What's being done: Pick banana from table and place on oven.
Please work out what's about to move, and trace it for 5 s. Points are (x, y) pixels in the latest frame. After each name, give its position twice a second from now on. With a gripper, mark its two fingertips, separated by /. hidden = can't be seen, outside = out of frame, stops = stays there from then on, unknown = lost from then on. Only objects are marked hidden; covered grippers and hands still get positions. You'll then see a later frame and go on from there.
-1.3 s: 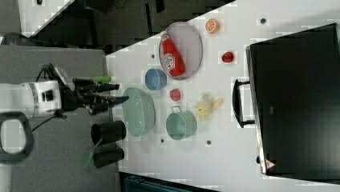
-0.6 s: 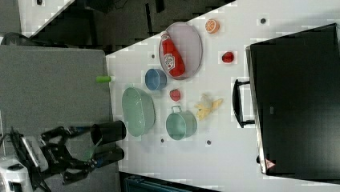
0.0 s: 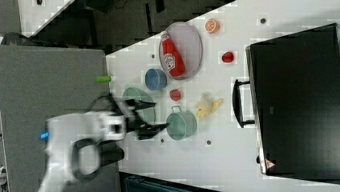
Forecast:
peeled yellow toy banana: (208, 107) (208, 107) (209, 107) (206, 108) (201, 110) (197, 111) (198, 111) (199, 111) hidden hidden (199, 111)
black two-finger gripper: (156, 104)/(169, 124) (177, 106)/(189, 121) (198, 108)/(209, 119) (193, 106)/(202, 115) (171, 103)/(176, 111) (157, 101)/(160, 107) (176, 99)/(180, 108) (200, 102)/(206, 111) (239, 112)/(243, 121) (276, 123)/(280, 130) (248, 113)/(253, 116)

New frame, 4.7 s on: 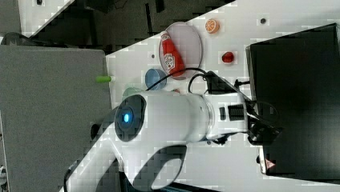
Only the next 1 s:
black two-finger gripper: (278, 126)/(283, 130) (223, 104)/(229, 107) (140, 93)/(153, 108)

